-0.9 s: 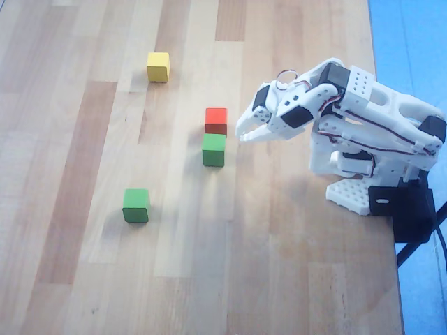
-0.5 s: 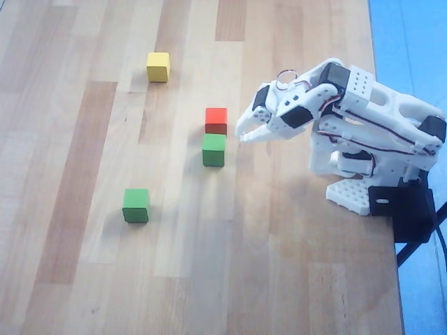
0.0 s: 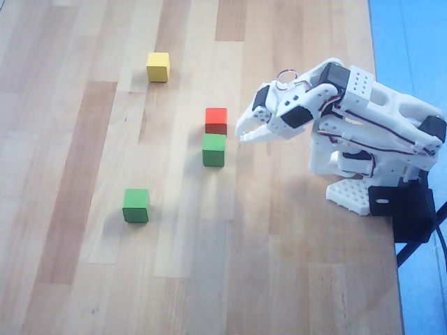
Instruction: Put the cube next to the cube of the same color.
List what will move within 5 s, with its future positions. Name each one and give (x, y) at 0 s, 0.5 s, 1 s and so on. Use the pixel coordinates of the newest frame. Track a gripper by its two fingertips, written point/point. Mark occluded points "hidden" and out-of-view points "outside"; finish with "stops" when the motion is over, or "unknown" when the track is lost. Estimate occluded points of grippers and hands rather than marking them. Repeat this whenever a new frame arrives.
green cube: (214, 150) (214, 150) (214, 150) (214, 150) (214, 150) (214, 150) (214, 150) (210, 146) (191, 126) (167, 126) (145, 152)
white robot gripper: (237, 135)/(241, 140) (237, 135)/(241, 140) (237, 134)/(241, 138) (226, 125)/(232, 128) (201, 119)/(229, 125) (193, 131)/(237, 136) (193, 146)/(233, 150) (192, 153)/(225, 156) (172, 131)/(203, 137) (148, 130)/(177, 138) (127, 157)/(157, 163)

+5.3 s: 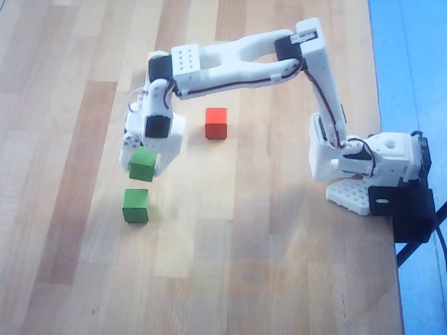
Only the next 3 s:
green cube: (142, 164) (139, 176) (137, 178) (135, 180) stops
white robot gripper: (125, 170)/(154, 175) (122, 183)/(151, 186) (139, 148)/(169, 155) (157, 113)/(187, 123) (190, 97)/(211, 108) (230, 132)/(234, 137) (232, 139)/(236, 143)

